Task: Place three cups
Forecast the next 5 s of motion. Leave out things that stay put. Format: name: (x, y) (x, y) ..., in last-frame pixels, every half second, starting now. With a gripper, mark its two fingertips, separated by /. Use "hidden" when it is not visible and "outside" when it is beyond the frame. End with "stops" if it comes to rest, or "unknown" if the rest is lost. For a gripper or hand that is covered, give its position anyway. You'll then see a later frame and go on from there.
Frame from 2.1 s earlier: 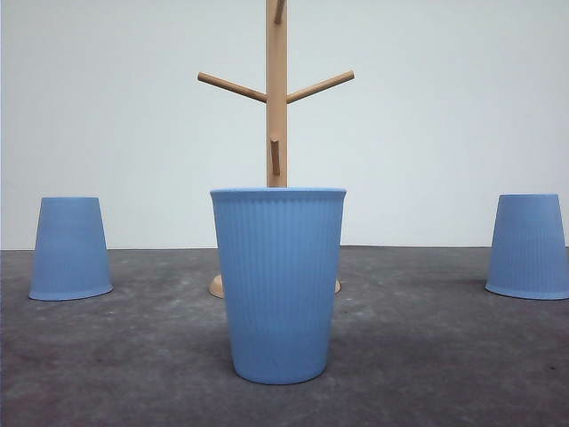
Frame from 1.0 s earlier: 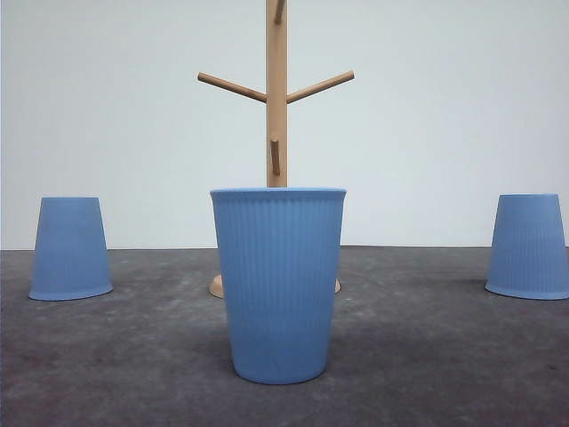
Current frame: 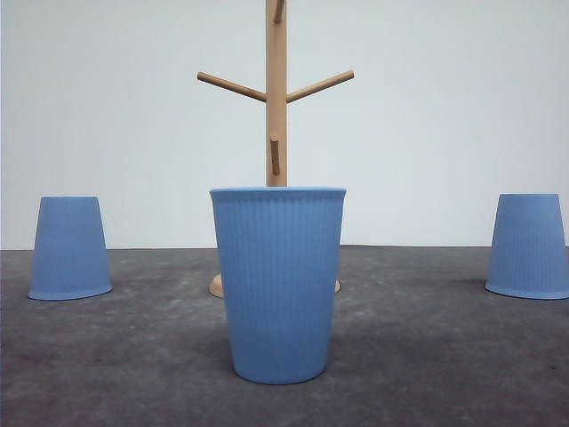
blue ribbed cup: (70, 249) (70, 249) (70, 249) (70, 249) (70, 249) (70, 249) (70, 249) (72, 246) (89, 192) (126, 128) (167, 113)
left gripper: outside outside (0, 125)/(1, 120) (13, 144)/(26, 140) (2, 162)/(64, 136) (15, 193)/(97, 169) (31, 232)/(108, 213) (44, 219)/(105, 207) (56, 163)/(108, 154) (85, 104)/(135, 88) (124, 100)/(170, 68)
right gripper: outside outside (548, 104)/(565, 109) (553, 114)/(567, 122) (515, 110)/(567, 126) (515, 110)/(567, 127) (514, 107)/(567, 125) stops

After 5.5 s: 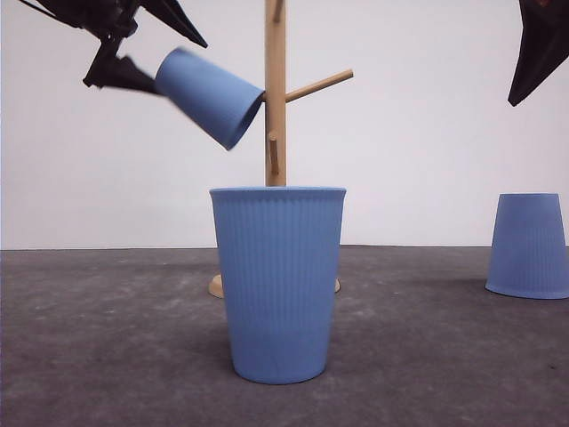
blue ribbed cup: (529, 247) (529, 247) (529, 247) (529, 247) (529, 247) (496, 194) (442, 36) (374, 57) (346, 88) (344, 95) (341, 101)
left gripper: (164, 94)/(206, 46) outside outside (0, 31)/(60, 28) (0, 80)/(28, 72) (0, 82)/(40, 70) (0, 82)/(54, 67) (0, 82)/(57, 66) (21, 88)/(80, 67) (72, 105)/(140, 67) (124, 121)/(200, 67)
right gripper: (512, 105)/(567, 123) (502, 132)/(567, 145) (490, 169)/(565, 176) (486, 213)/(564, 216) (499, 227)/(560, 226) (474, 169)/(531, 178) (445, 0)/(477, 36) (377, 17)/(407, 62) (368, 38)/(403, 87) (420, 26)/(467, 80) (471, 14)/(531, 72)

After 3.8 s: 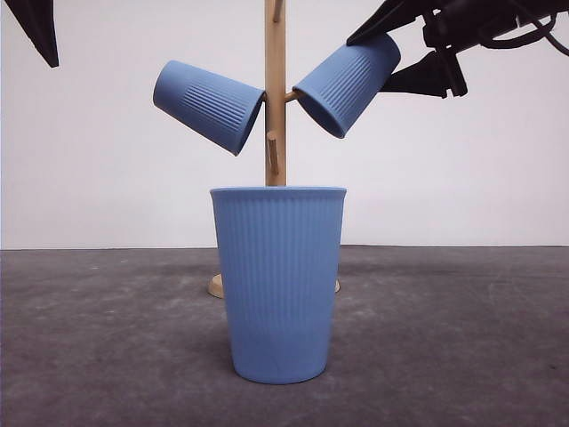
blue ribbed cup: (347, 85) (345, 92) (342, 99) (340, 104) stops
blue ribbed cup: (278, 281) (278, 281) (278, 281) (278, 281) (268, 275) (265, 247) (290, 93) hidden hidden hidden hidden
left gripper: (0, 82)/(56, 67) (52, 98)/(116, 67) (104, 115)/(176, 67) (165, 159)/(246, 104) (192, 212)/(229, 189) (197, 203)/(218, 196) (211, 73)/(230, 71) outside outside outside outside
right gripper: (348, 43)/(378, 90) (399, 31)/(442, 83) (451, 19)/(505, 75) (514, 12)/(567, 76) (541, 18)/(567, 82) (548, 9)/(567, 71) (527, 0)/(550, 47) outside outside outside outside

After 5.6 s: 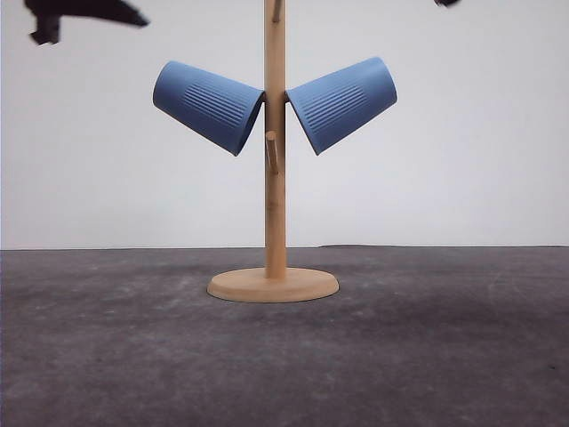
blue ribbed cup: hidden (358, 82) (326, 117) (307, 131) (300, 145) (298, 145) (283, 162) (275, 173) stops
left gripper: (148, 23)/(164, 0) (43, 112)/(69, 101) (20, 118)/(48, 111) (20, 118)/(48, 111) (20, 118)/(48, 111) (20, 118)/(48, 111) (19, 118)/(47, 111) (14, 119)/(43, 112) (6, 120)/(36, 113) outside outside
right gripper: (391, 0)/(439, 3) (357, 55)/(407, 111) (312, 117)/(375, 125) (291, 135)/(354, 136) (284, 150)/(345, 149) (283, 146)/(343, 147) (270, 129)/(336, 137) (295, 92)/(365, 104) (355, 43)/(424, 55) outside outside

